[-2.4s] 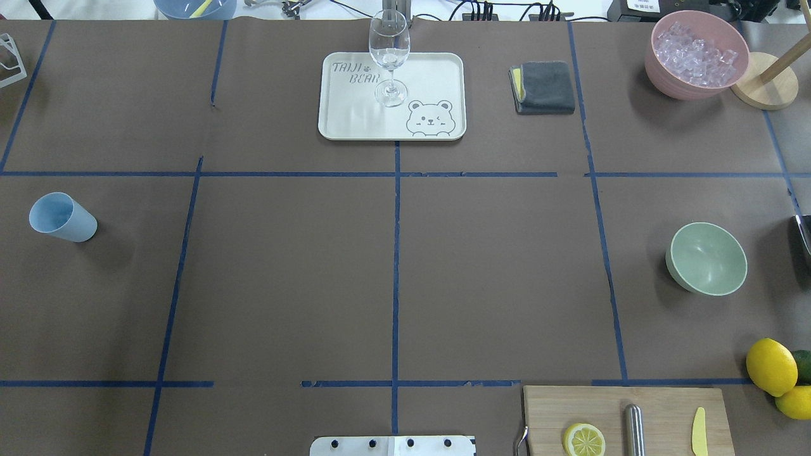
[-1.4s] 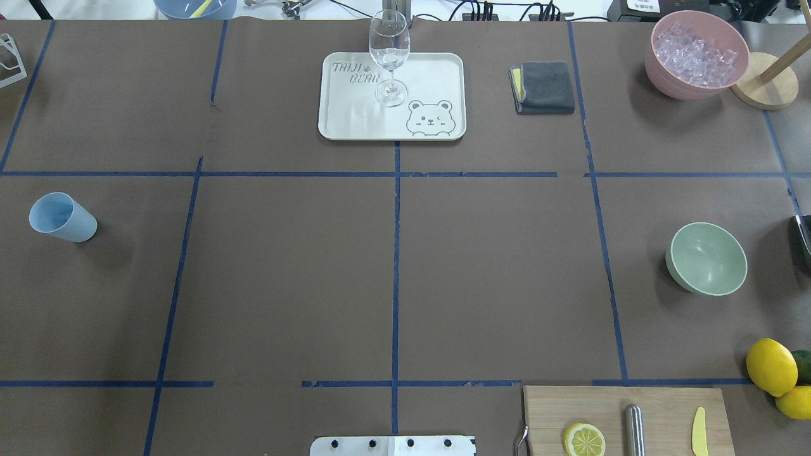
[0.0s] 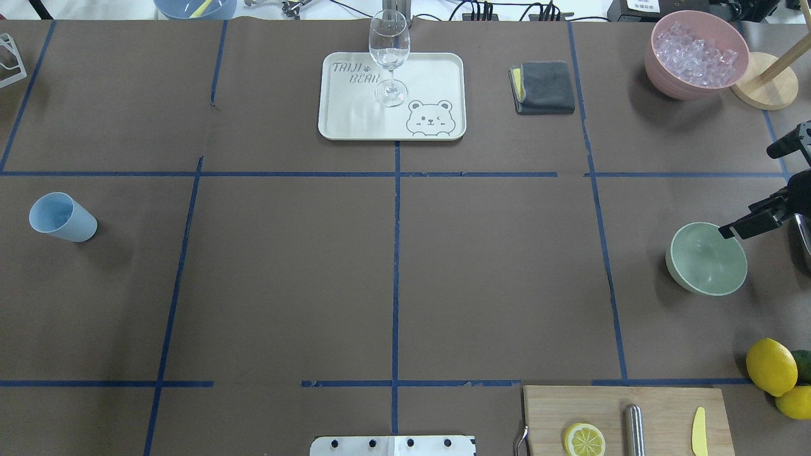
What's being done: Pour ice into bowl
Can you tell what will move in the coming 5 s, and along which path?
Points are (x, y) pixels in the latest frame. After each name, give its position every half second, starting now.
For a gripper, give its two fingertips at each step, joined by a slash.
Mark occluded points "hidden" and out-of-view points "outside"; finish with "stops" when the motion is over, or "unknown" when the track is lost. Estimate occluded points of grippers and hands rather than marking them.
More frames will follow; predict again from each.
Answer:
green bowl: (706, 258) (706, 258) (638, 238) (561, 215) (458, 206) (317, 219) (285, 238) (281, 247) stops
robot's right gripper: (722, 231)/(750, 210) (712, 247)/(738, 227) (706, 244)/(709, 241) (630, 207)/(632, 207) (482, 199)/(483, 199) (356, 220)/(358, 219) (315, 244)/(317, 244) (302, 227)/(338, 228) (390, 138)/(443, 133) (628, 71)/(671, 53) outside

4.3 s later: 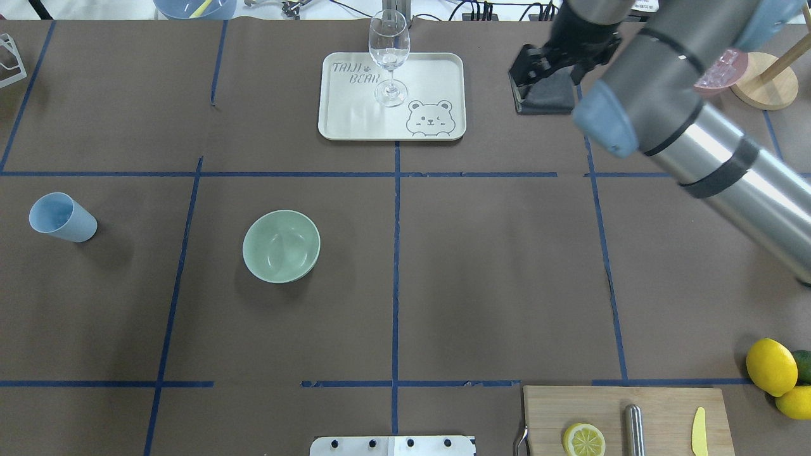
robot's left gripper: outside outside outside (2, 199)/(46, 208) (23, 247)/(69, 248) (25, 249)/(72, 247) (44, 238)/(89, 240) (51, 231)/(94, 236) (40, 220)/(84, 225) (51, 214)/(93, 217) (55, 213)/(96, 216)
robot's right gripper: (523, 95)/(572, 82) (750, 69)/(789, 48) outside outside outside stops

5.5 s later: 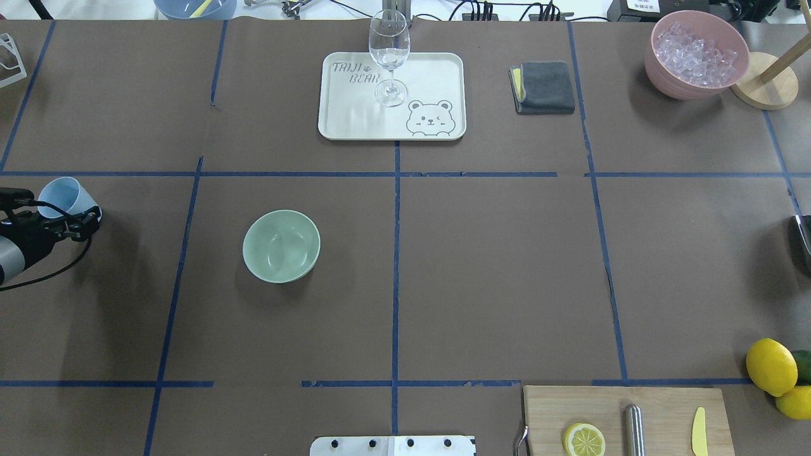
light blue cup: (68, 201) (95, 184) (139, 158) (158, 145) (162, 147) (177, 160) (222, 179) (245, 183) (251, 192) (251, 199) (249, 202)
clear ice cubes: hidden hidden (143, 163) (160, 148) (164, 149) (178, 157) (219, 179) (239, 182) hidden hidden hidden
robot's left gripper: (64, 208)/(97, 211) (91, 190)/(123, 197) (136, 157)/(168, 174) (157, 144)/(189, 163) (147, 132)/(178, 159) (165, 145)/(193, 173) (203, 162)/(225, 190) (230, 161)/(244, 188) (238, 174)/(244, 198) (243, 179)/(241, 201) (241, 180)/(233, 200)

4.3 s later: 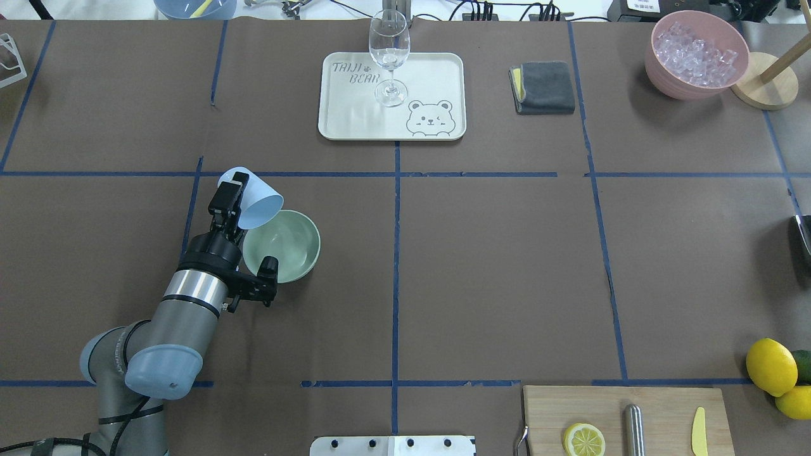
light blue cup: (252, 198) (250, 201) (247, 204) (245, 208) (245, 209) (246, 208) (250, 202) (256, 205) (257, 195) (229, 188) (148, 194)
robot's left gripper: (242, 178)/(243, 201) (242, 180)/(236, 200) (242, 185)/(231, 203) (245, 193)/(231, 209) (245, 194)/(232, 210) (245, 191)/(233, 208) (242, 183)/(240, 203) (241, 184)/(265, 210) (244, 182)/(282, 200) (226, 181)/(262, 197) (119, 174)/(154, 188)

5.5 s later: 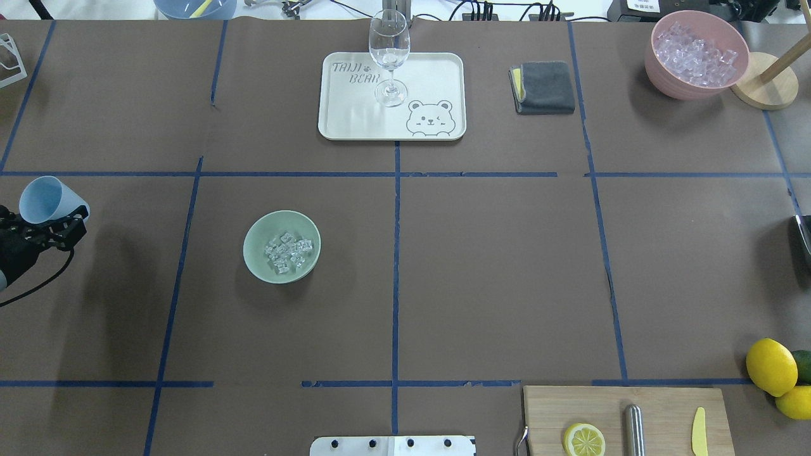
light blue cup: (53, 203) (47, 213) (57, 220) stops
robot's left gripper: (50, 206)/(85, 210) (43, 216)/(77, 219) (53, 225)/(86, 228) (55, 229)/(90, 233) (48, 226)/(94, 235) (3, 184)/(52, 200) outside outside outside outside outside
robot's right gripper: outside outside outside outside outside outside outside outside outside (711, 167)/(754, 149) (538, 204)/(578, 186)

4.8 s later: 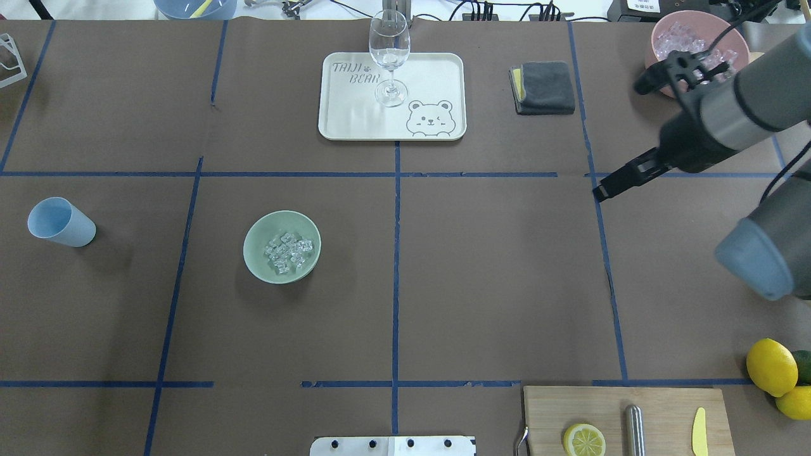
green bowl: (281, 247) (281, 247) (281, 247) (281, 247) (280, 248) (270, 239) (314, 216) (446, 195) (593, 202) (671, 229) (701, 239)
clear ice cubes: (288, 252) (288, 252) (288, 252) (288, 252) (286, 254) (276, 247) (316, 226) (441, 206) (582, 212) (658, 237) (689, 246)
robot's right gripper: (597, 195)/(636, 174) (417, 220)/(465, 207) (310, 239)/(362, 232) (294, 248)/(343, 243) (304, 250)/(329, 249) (309, 250)/(311, 250) (327, 209)/(329, 209) (484, 198)/(487, 198) (632, 194)/(634, 194) (720, 227)/(721, 226) (720, 230)/(723, 229)

